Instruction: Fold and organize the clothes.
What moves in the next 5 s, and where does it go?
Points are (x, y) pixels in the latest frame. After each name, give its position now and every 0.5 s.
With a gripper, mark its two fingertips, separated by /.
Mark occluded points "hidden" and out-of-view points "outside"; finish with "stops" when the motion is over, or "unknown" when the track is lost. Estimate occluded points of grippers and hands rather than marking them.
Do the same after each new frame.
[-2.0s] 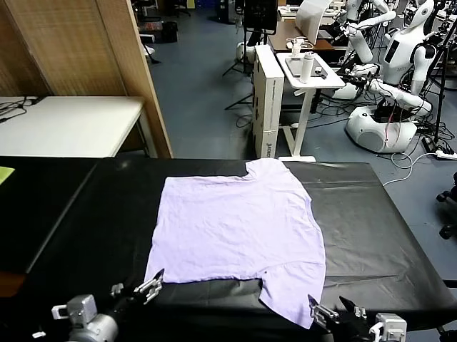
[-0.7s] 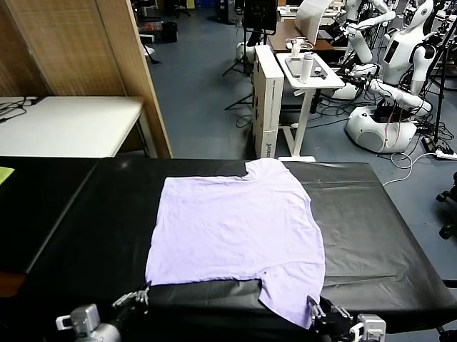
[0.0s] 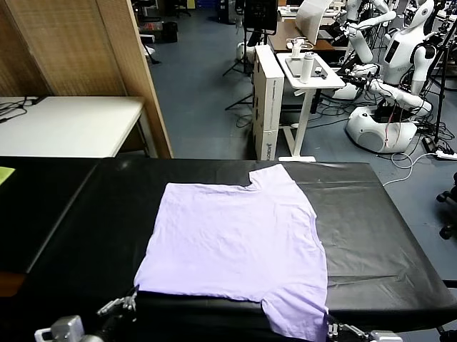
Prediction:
lavender T-shirt: (243, 246) (239, 237) (240, 227) (241, 220) (240, 218) (240, 217) (239, 218) (238, 220) (237, 224) (235, 238) (233, 252)
robot's left gripper: (138, 286)/(141, 286) (147, 260)/(150, 259) (157, 233)/(159, 232) (151, 228)/(153, 227) (151, 225)/(153, 224) (141, 229)/(162, 224) (141, 246)/(167, 240) (149, 247)/(159, 245) (145, 252)/(148, 251) (135, 279)/(138, 279) (119, 293)/(149, 286)
robot's right gripper: (317, 292)/(314, 292) (313, 247)/(311, 247) (300, 225)/(298, 225) (304, 220)/(302, 219) (303, 219)/(299, 219) (324, 228)/(296, 231) (327, 252)/(298, 256) (312, 254)/(306, 255) (320, 274)/(318, 274) (319, 291)/(315, 292) (327, 279)/(295, 285)

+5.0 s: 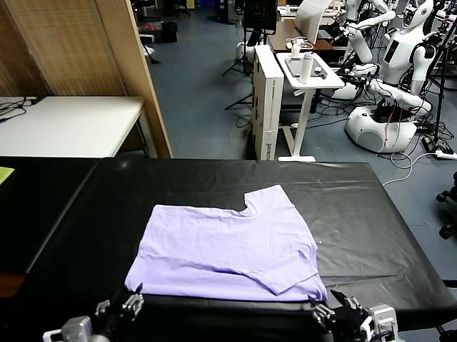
lavender T-shirt: (233, 252) (233, 252) (233, 252) (233, 252) (233, 252) (233, 252) (232, 252) (229, 251) (226, 250) (225, 255) (224, 265)
robot's left gripper: (119, 293)/(149, 286) (136, 247)/(165, 242) (157, 206)/(180, 203) (154, 203)/(177, 200) (151, 205)/(174, 202) (152, 207)/(172, 205) (161, 203)/(163, 203) (156, 199)/(159, 199) (147, 200)/(149, 200) (141, 216)/(143, 216) (137, 241)/(139, 241)
robot's right gripper: (327, 279)/(295, 285) (326, 214)/(298, 218) (318, 193)/(293, 195) (310, 192)/(286, 193) (296, 196)/(276, 198) (287, 200)/(281, 200) (284, 200)/(282, 200) (290, 191)/(288, 191) (298, 195)/(296, 196) (305, 222)/(302, 223) (303, 249)/(300, 250)

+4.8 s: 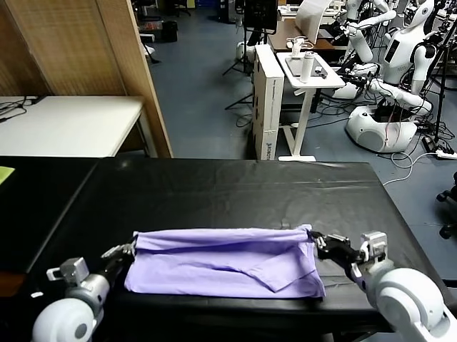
lavender T-shirt: (225, 264) (223, 267) (223, 267) (222, 267) (222, 267) (222, 267) (222, 265) (223, 259) (224, 254) stops
robot's left gripper: (138, 235)/(141, 234) (137, 245)/(139, 245) (133, 251)/(138, 250) (109, 253)/(138, 245) (122, 230)/(149, 224) (130, 239)/(156, 233) (143, 240)/(146, 239) (148, 224)/(150, 223) (130, 227)/(155, 222) (131, 235)/(153, 229) (127, 245)/(148, 238)
robot's right gripper: (304, 239)/(302, 240) (302, 262)/(300, 262) (305, 262)/(292, 266) (325, 238)/(297, 242) (317, 228)/(291, 230) (307, 235)/(284, 236) (302, 235)/(290, 236) (295, 225)/(292, 225) (317, 221)/(291, 223) (330, 225)/(302, 227) (330, 227)/(303, 229)

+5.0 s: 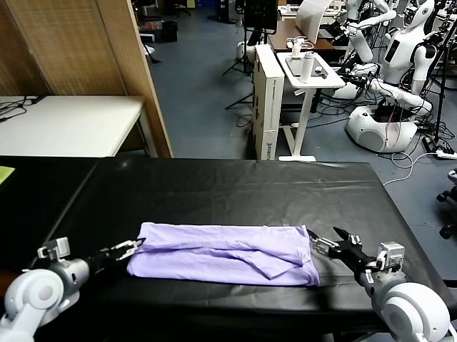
lavender T-shirt: (224, 254) (224, 254) (222, 254) (207, 251) (182, 247) (198, 248) (211, 249) (217, 249) (221, 249) stops
robot's left gripper: (127, 244)/(148, 237) (136, 251)/(156, 244) (148, 249)/(153, 247) (123, 234)/(126, 233) (113, 229)/(117, 229) (177, 236)/(180, 235) (216, 240)/(219, 239) (240, 240)/(243, 240) (248, 242)/(251, 241) (239, 244)/(258, 240) (196, 235)/(219, 229)
robot's right gripper: (330, 227)/(303, 229) (328, 228)/(301, 230) (325, 229)/(298, 231) (326, 229)/(299, 230) (326, 232)/(299, 233) (335, 241)/(307, 242) (335, 246)/(307, 246) (333, 246)/(305, 247) (330, 246)/(302, 247) (312, 236)/(285, 240) (282, 223)/(257, 230)

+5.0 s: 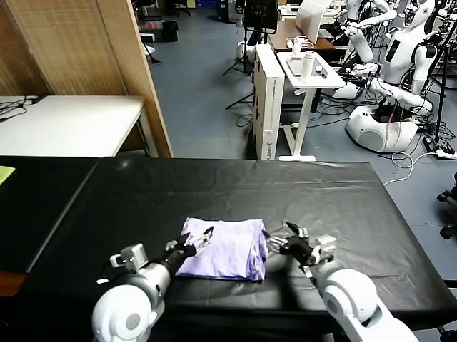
lavender T-shirt: (223, 249) (226, 251) (227, 252) (227, 252) (227, 252) (220, 250) (169, 245) (107, 227) (118, 228) (148, 236) (178, 244)
robot's left gripper: (196, 235)/(219, 229) (182, 237)/(206, 231) (179, 235)/(201, 230) (186, 231)/(204, 225) (188, 239)/(205, 232) (194, 236)/(197, 234) (147, 230)/(150, 229) (70, 200)/(74, 200) (153, 217)/(157, 217) (208, 232)/(221, 231) (184, 226)/(211, 225)
robot's right gripper: (282, 223)/(257, 230) (274, 239)/(250, 253) (275, 222)/(250, 232) (289, 213)/(262, 222) (290, 214)/(263, 222) (291, 216)/(264, 225) (292, 220)/(266, 227) (291, 224)/(265, 231) (294, 227)/(267, 234) (283, 235)/(258, 239) (247, 244)/(225, 245)

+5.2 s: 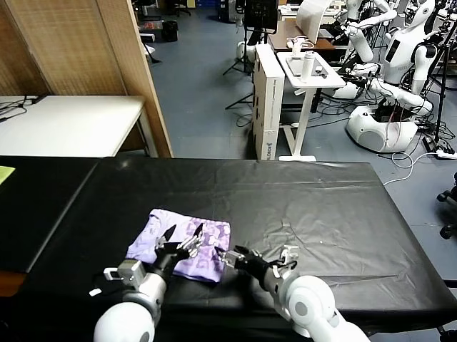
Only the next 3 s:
lavender T-shirt: (184, 245) (200, 242) (212, 238) stops
robot's left gripper: (180, 227)/(207, 226) (173, 228)/(200, 226) (168, 225)/(195, 223) (154, 226)/(182, 224) (143, 243)/(172, 243) (138, 261)/(168, 260) (133, 263)/(163, 263)
robot's right gripper: (236, 247)/(213, 248) (231, 239)/(229, 239) (261, 219)/(244, 225) (290, 210)/(263, 222) (331, 232)/(298, 239) (339, 261)/(303, 265) (348, 270)/(312, 272)

